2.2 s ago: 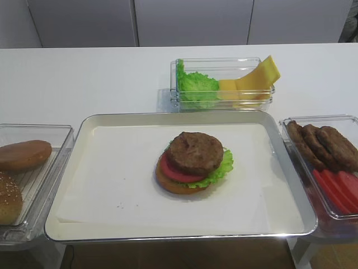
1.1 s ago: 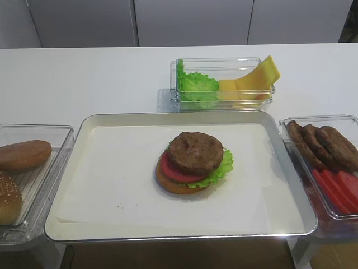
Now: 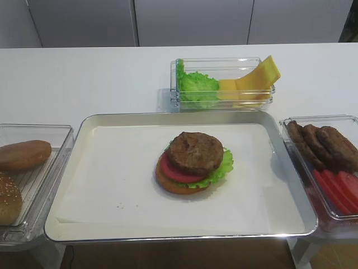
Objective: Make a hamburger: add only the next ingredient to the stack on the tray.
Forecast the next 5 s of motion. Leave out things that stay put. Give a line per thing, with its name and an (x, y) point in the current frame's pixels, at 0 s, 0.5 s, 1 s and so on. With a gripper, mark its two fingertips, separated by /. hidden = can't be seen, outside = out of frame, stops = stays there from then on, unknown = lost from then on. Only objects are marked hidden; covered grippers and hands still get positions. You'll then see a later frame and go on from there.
yellow cheese slice: (258, 81) (258, 81) (258, 81) (258, 80) (259, 79) (264, 71) (275, 60) (281, 59) (281, 59) (277, 53) (245, 62)
robot's right gripper: outside (305, 38)/(332, 45) (264, 64)/(282, 70) (266, 74)/(276, 77) (270, 76)/(272, 77) (273, 59)/(275, 60) (280, 34)/(282, 35) (281, 28)/(283, 29) (282, 23)/(284, 24) (280, 14)/(282, 15) (237, 24)/(239, 24)

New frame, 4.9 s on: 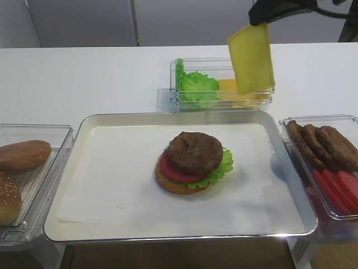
yellow cheese slice: (251, 58) (227, 74) (210, 92) (198, 111) (188, 124) (179, 123) (177, 131) (191, 139) (200, 140) (204, 148) (205, 150)
robot's right gripper: (248, 20)/(250, 20) (213, 34)/(215, 35) (209, 66)/(211, 66) (186, 93)/(188, 93) (176, 84)/(178, 84) (170, 81)/(172, 81) (168, 94)/(170, 94) (183, 102)/(185, 102) (199, 106)/(201, 105) (203, 118)/(205, 118) (212, 123)/(214, 122)

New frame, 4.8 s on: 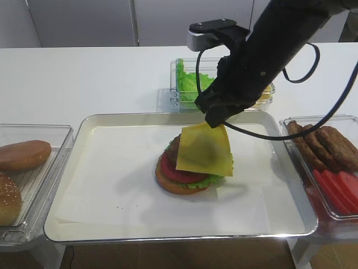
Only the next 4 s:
robot's right gripper: (210, 123)/(212, 123) (213, 124)/(219, 121) (224, 119)/(252, 105) (298, 94)/(316, 89) outside outside outside outside outside

